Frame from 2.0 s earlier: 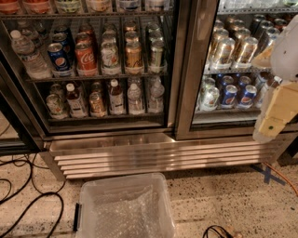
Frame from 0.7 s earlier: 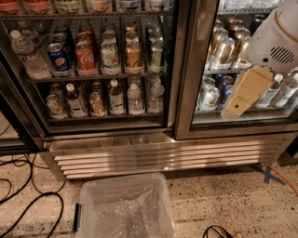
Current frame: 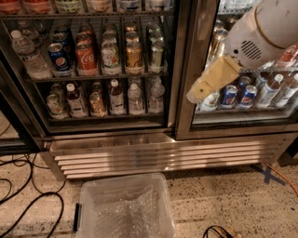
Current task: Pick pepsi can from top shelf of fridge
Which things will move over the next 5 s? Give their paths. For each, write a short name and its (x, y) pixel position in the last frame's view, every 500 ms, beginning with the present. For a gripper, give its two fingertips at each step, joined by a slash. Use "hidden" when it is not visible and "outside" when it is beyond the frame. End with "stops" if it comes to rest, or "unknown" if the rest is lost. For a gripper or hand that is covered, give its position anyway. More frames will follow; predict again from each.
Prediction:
robot gripper with yellow fingers: (191, 98)/(229, 44) (179, 86)/(221, 37) (160, 81)/(203, 36) (140, 75)/(180, 34) (136, 63)/(175, 27) (133, 53)/(172, 21) (119, 45)/(156, 18) (112, 38)/(149, 15) (108, 28)/(144, 9) (103, 15)/(139, 3) (102, 6)/(137, 1)

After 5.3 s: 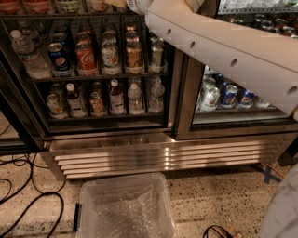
robot gripper with yellow fingers: (101, 0)/(136, 0) (95, 3)/(132, 0) (92, 5)/(130, 0) (101, 2)/(136, 0) outside outside outside outside outside outside outside

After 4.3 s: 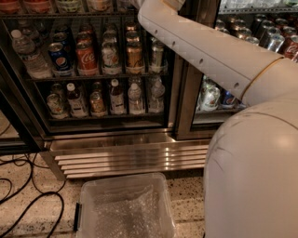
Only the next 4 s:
blue pepsi can: (129, 1) hidden hidden (129, 1) (129, 1) (127, 7) (125, 13) (121, 23) (114, 38)
robot gripper with yellow fingers: outside outside outside outside outside outside outside (106, 12)/(135, 12) (99, 27)/(129, 27)

